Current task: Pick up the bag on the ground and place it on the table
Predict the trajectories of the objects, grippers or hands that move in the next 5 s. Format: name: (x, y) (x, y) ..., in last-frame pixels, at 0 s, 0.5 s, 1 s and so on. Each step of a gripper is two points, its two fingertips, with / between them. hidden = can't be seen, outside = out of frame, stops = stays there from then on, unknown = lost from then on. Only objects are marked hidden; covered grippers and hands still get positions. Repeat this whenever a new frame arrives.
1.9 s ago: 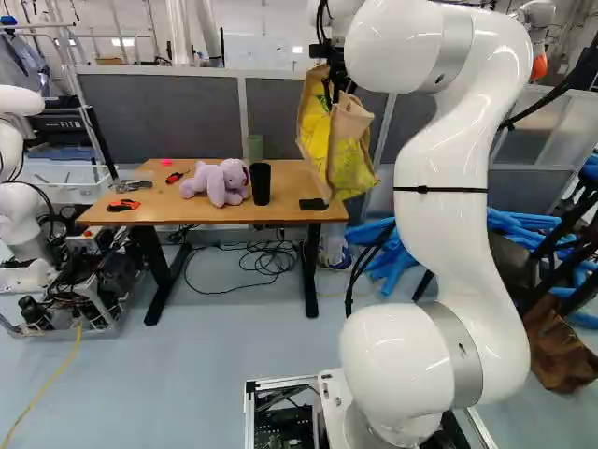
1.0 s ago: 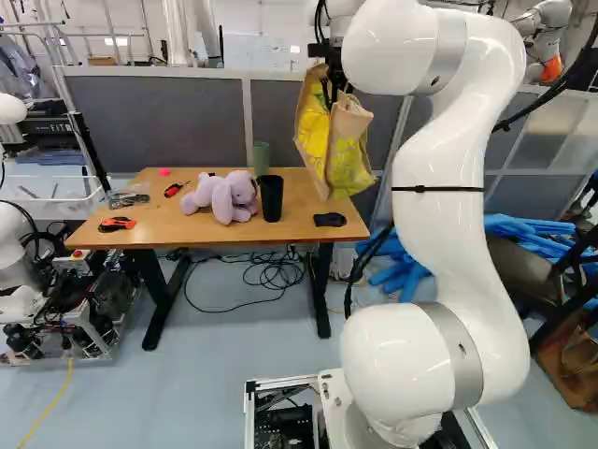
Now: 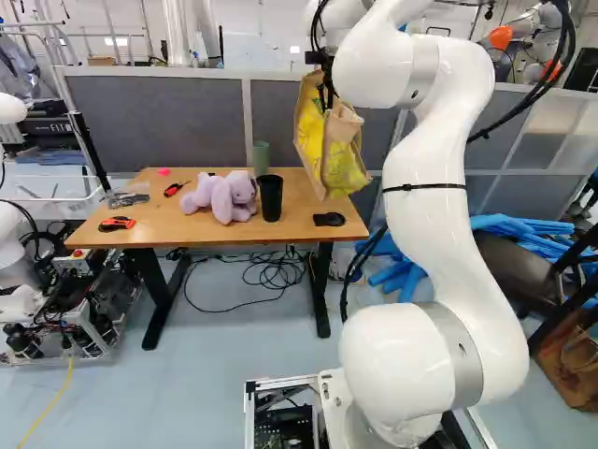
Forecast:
yellow and tan tote bag: (330, 138) (326, 146) (322, 154) (318, 160) stops
robot's right gripper: (329, 129)/(330, 129) (325, 137)/(326, 137) (321, 145)/(322, 145) (316, 152)/(317, 152) (315, 156)/(316, 156) (307, 156)/(323, 155) (300, 148)/(331, 145) (301, 139)/(332, 137) (301, 129)/(334, 127) (302, 120)/(335, 118) (302, 115)/(335, 113)

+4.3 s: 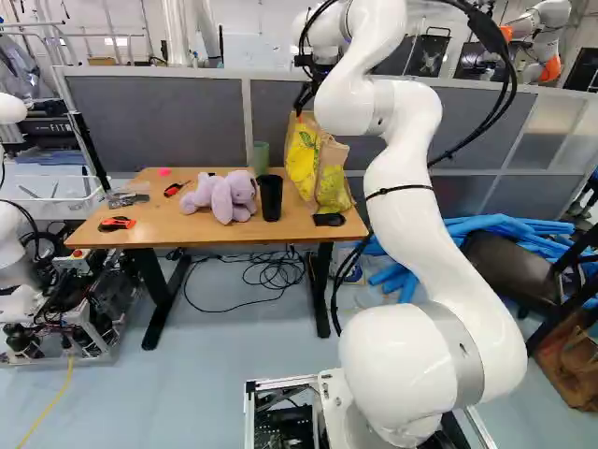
yellow and tan tote bag: (318, 163) (318, 163) (318, 163) (317, 162) (315, 159) (313, 156) (310, 152) (306, 148) (305, 144) stops

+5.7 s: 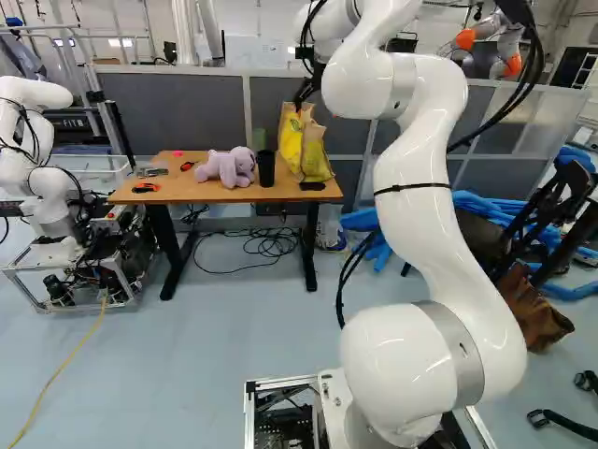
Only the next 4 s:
robot's right gripper: (300, 118)/(333, 116) (299, 121)/(332, 120) (298, 128)/(331, 126) (298, 137)/(331, 136) (299, 150)/(333, 149) (301, 165)/(337, 164) (304, 178)/(341, 177) (306, 190)/(345, 189) (308, 198)/(349, 197)

